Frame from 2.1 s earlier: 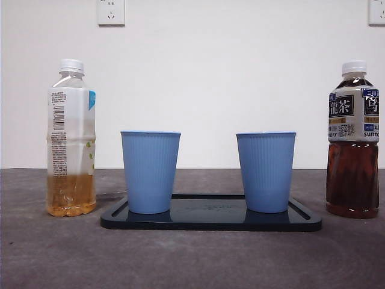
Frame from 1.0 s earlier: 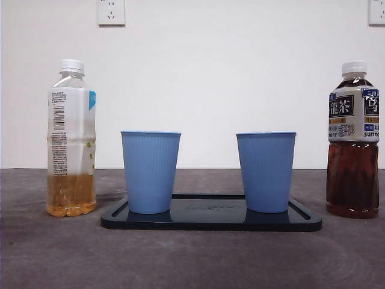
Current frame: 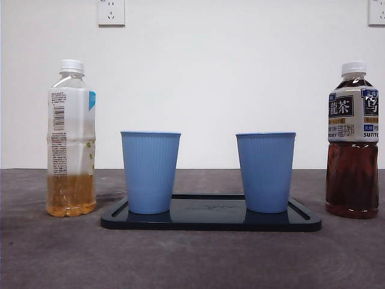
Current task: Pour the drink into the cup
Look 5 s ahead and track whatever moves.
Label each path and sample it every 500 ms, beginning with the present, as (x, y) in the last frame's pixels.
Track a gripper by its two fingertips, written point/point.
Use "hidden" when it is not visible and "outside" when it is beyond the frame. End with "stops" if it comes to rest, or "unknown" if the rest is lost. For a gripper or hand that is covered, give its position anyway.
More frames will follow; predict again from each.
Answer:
dark oolong tea bottle: (353, 141) (353, 141) (353, 141) (353, 141) (354, 141) (358, 125) (365, 86) (363, 51) (361, 65) (347, 81) (340, 91)
right gripper: outside (374, 98)/(384, 112) (354, 133)/(384, 141) (334, 144)/(382, 149) (326, 143)/(368, 149) (332, 128)/(364, 134) (344, 94)/(373, 101) (360, 71)/(383, 76) (365, 90)/(383, 88) (356, 97)/(372, 92) (351, 105)/(365, 100)

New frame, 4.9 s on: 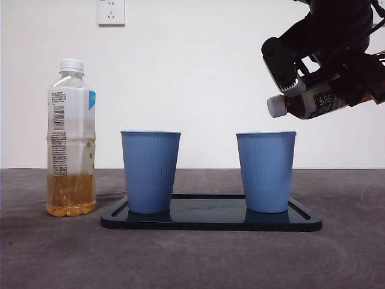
dark oolong tea bottle: (340, 92) (344, 82) (351, 45) (352, 83) (340, 131) (339, 141) (347, 141) stops
left gripper: outside outside outside outside outside outside outside outside (89, 143)/(39, 158) (99, 156)/(53, 166) (95, 158)/(59, 163)
right gripper: (351, 106)/(365, 100) (346, 102)/(365, 100) (331, 63)/(366, 67) (329, 93)/(365, 96) (316, 136)/(350, 136) (312, 144)/(348, 145) (308, 158)/(361, 158) (325, 130)/(373, 141) (343, 73)/(383, 100) (375, 57)/(384, 93) outside

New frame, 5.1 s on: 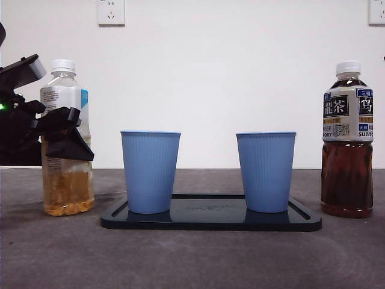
white-label bottle of amber drink: (66, 140) (51, 105) (48, 66) (56, 75) (59, 82) (64, 86) (70, 75) (68, 41) (72, 66) (80, 123) (77, 139)
left gripper: (93, 158)/(60, 162) (63, 128)/(36, 129) (36, 93)/(15, 95) (40, 99)/(22, 99) (39, 103)/(24, 100) (43, 105)/(30, 101) (56, 98)/(39, 97) (78, 66)/(47, 65) (97, 89)/(60, 89) (104, 144)/(68, 147) (103, 161)/(63, 165)
right gripper: outside (350, 1)/(384, 63) (343, 0)/(375, 62) (333, 0)/(367, 59) (324, 0)/(359, 54) (319, 0)/(354, 51) (318, 0)/(354, 51) (319, 0)/(355, 53) (321, 0)/(357, 54) (322, 0)/(358, 56) (323, 0)/(360, 58)

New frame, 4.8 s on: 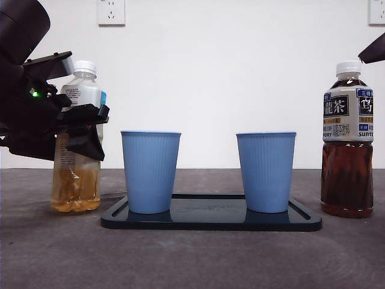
left gripper: (103, 158)/(66, 161) (103, 165)/(58, 169) (90, 141)/(36, 151) (60, 89)/(11, 126) (27, 64)/(1, 108) (21, 61)/(0, 105) outside outside outside outside outside
right gripper: (323, 0)/(360, 58) (323, 0)/(360, 58) (326, 3)/(365, 63) (326, 19)/(369, 74) (346, 56)/(382, 102) (349, 62)/(384, 107) (349, 62)/(384, 107) (349, 62)/(384, 107) (349, 62)/(384, 107) (349, 62)/(384, 107) outside

